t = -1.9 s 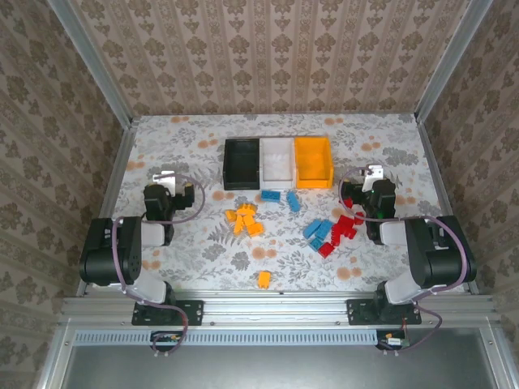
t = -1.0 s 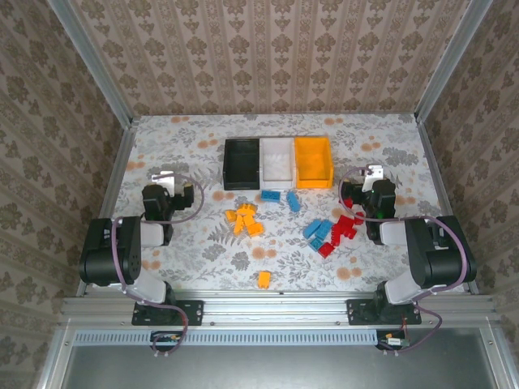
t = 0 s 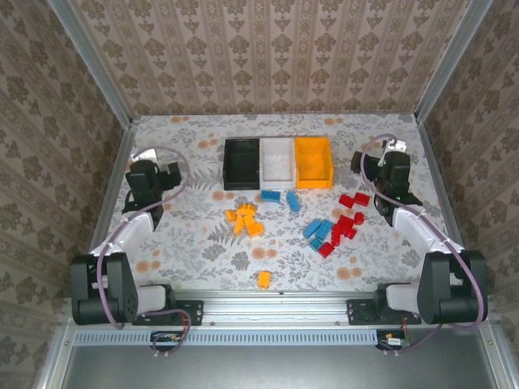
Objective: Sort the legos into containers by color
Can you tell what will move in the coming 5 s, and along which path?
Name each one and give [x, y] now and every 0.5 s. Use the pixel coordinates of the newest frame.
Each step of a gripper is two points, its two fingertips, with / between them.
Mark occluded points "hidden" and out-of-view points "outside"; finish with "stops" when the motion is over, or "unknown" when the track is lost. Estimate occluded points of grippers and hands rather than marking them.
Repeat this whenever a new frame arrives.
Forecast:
long red lego brick: [336, 235] [336, 235] [336, 235] [336, 235] [337, 235] [337, 234] hidden hidden [311, 167] stops
robot's left gripper: [140, 171]/[170, 165] [155, 175]/[182, 167] [205, 198]/[232, 199] [222, 218]/[248, 223] [222, 217]/[248, 222] [224, 218]/[250, 223] [224, 218]/[250, 223] [223, 217]/[249, 222] [210, 217]/[236, 218] stops
robot's right gripper: [360, 154]/[389, 161] [345, 170]/[372, 178] [320, 213]/[346, 215] [323, 238]/[344, 239] [333, 235]/[346, 237] [334, 235]/[341, 235] [334, 227]/[340, 228] [318, 188]/[325, 189] [307, 165]/[312, 166] [308, 164]/[319, 166] [314, 161]/[332, 164]

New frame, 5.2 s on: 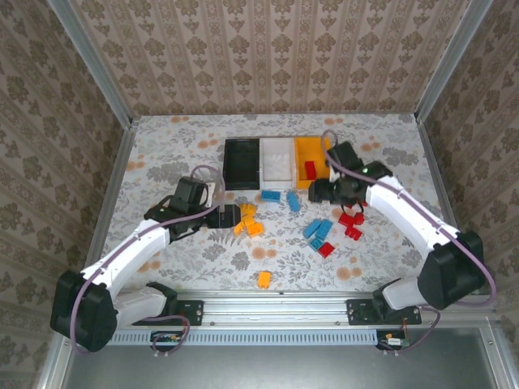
yellow lego brick: [264, 280] [264, 280] hidden hidden hidden hidden [268, 262] [262, 267] [260, 268] [261, 272] hidden
robot's left gripper: [212, 216]/[237, 215] [229, 236]/[254, 242] [248, 269]/[271, 281] [259, 267]/[282, 278] [249, 252]/[274, 261] [258, 255]/[282, 264] [264, 255]/[276, 259] [248, 230]/[264, 234] [253, 260]/[270, 269] [259, 266]/[267, 271] [243, 214]/[252, 216]
robot's right gripper: [314, 196]/[334, 197] [319, 242]/[343, 242] stops

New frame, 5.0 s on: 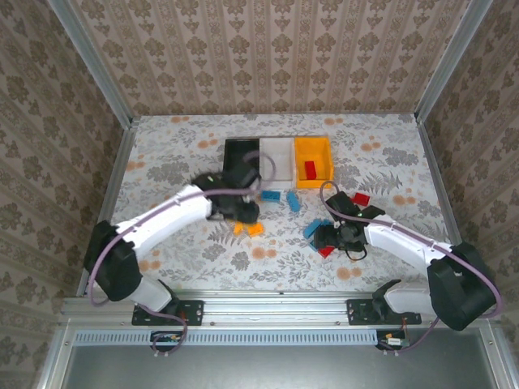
yellow lego brick: hidden [230, 160] [241, 165] [247, 165] stops
rounded blue lego brick: [293, 202] [293, 202] [293, 202] [293, 202] [293, 202] [293, 202] hidden hidden hidden [274, 167] [275, 171]
robot's left gripper: [243, 217]/[252, 219] [227, 155]/[235, 156] [237, 155]/[249, 157] [231, 158]/[250, 162] [230, 177]/[250, 181] [223, 195]/[243, 196] [215, 200]/[235, 201] [213, 205]/[233, 205] [207, 211]/[228, 211] [203, 215]/[224, 214] [204, 216]/[226, 214]
robot's right gripper: [320, 243]/[344, 245] [317, 234]/[341, 237] [319, 234]/[343, 236] [320, 240]/[344, 242] [311, 228]/[332, 230] [288, 208]/[304, 208] [288, 204]/[294, 204] [292, 200]/[298, 200] [267, 162]/[273, 161] [268, 165]/[278, 164] [277, 144]/[297, 142]

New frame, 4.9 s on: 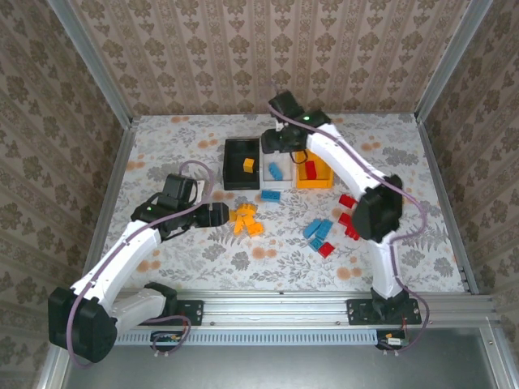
small blue lego brick: [316, 243] [316, 243] [316, 243] [314, 245] [304, 251] [299, 249] [290, 241] [286, 244] [285, 245] [285, 245] hidden
square red lego brick: [326, 250] [326, 250] [326, 250] [324, 251] [315, 257] stops
robot's left gripper: [203, 215]/[225, 214] [218, 217]/[241, 217] [231, 224]/[253, 226] [229, 223]/[252, 225] [227, 225]/[250, 227] [224, 226]/[248, 227] [221, 226]/[245, 227] [217, 227]/[241, 228] [214, 229]/[238, 229] stops
robot's right gripper: [268, 147]/[286, 145] [318, 209]/[343, 208] [321, 241]/[342, 242] [312, 245]/[332, 245] [305, 253]/[325, 252] [299, 250]/[321, 249] [290, 241]/[310, 240] [279, 241]/[298, 239] [274, 243]/[294, 240] [278, 246]/[291, 243] [281, 242]/[290, 240]

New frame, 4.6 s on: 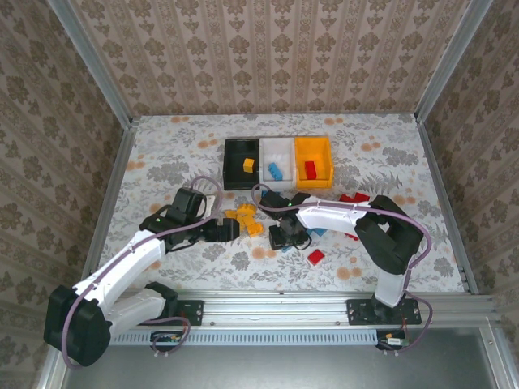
small blue lego brick: [285, 246] hidden hidden [273, 172] [272, 174] [272, 173] hidden hidden hidden hidden hidden
robot's left gripper: [213, 231]/[237, 230] [213, 231]/[237, 231] [210, 231]/[235, 231] [214, 233]/[239, 234] [243, 207]/[270, 215] [253, 202]/[281, 207] [252, 198]/[277, 201] [259, 197]/[276, 199] [269, 201]/[282, 204] [270, 190]/[286, 193] [266, 202]/[285, 207]
robot's right gripper: [278, 246]/[290, 243] [280, 238]/[289, 236] [270, 169]/[280, 168] [265, 162]/[282, 160] [295, 178]/[313, 178] [309, 193]/[326, 194] [308, 198]/[325, 199] [305, 200]/[321, 201] stops

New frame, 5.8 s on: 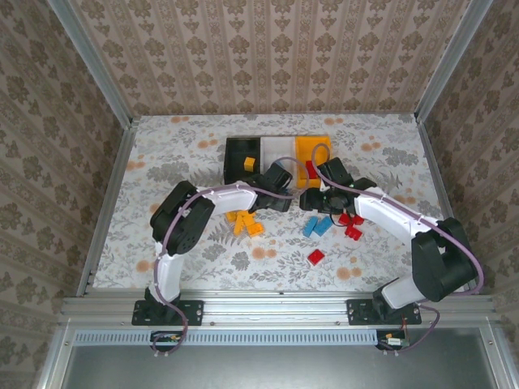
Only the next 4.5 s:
long blue lego brick: [281, 194] [280, 195] [278, 203] [276, 188] [276, 157] hidden [281, 168] stops
robot's left gripper: [268, 195]/[285, 201] [274, 195]/[281, 198] [277, 214]/[285, 217] [266, 204]/[274, 207] [270, 163]/[278, 165] [269, 162]/[282, 165] [256, 162]/[275, 168] [233, 177]/[254, 182] [219, 182]/[240, 186] [219, 184]/[239, 187]
robot's right gripper: [304, 203]/[321, 205] [305, 203]/[321, 205] [305, 202]/[321, 205] [307, 202]/[323, 205] [309, 201]/[326, 204] [315, 210]/[334, 213] [319, 224]/[339, 228] [304, 218]/[322, 221] [304, 220]/[317, 222] [305, 220]/[311, 221]

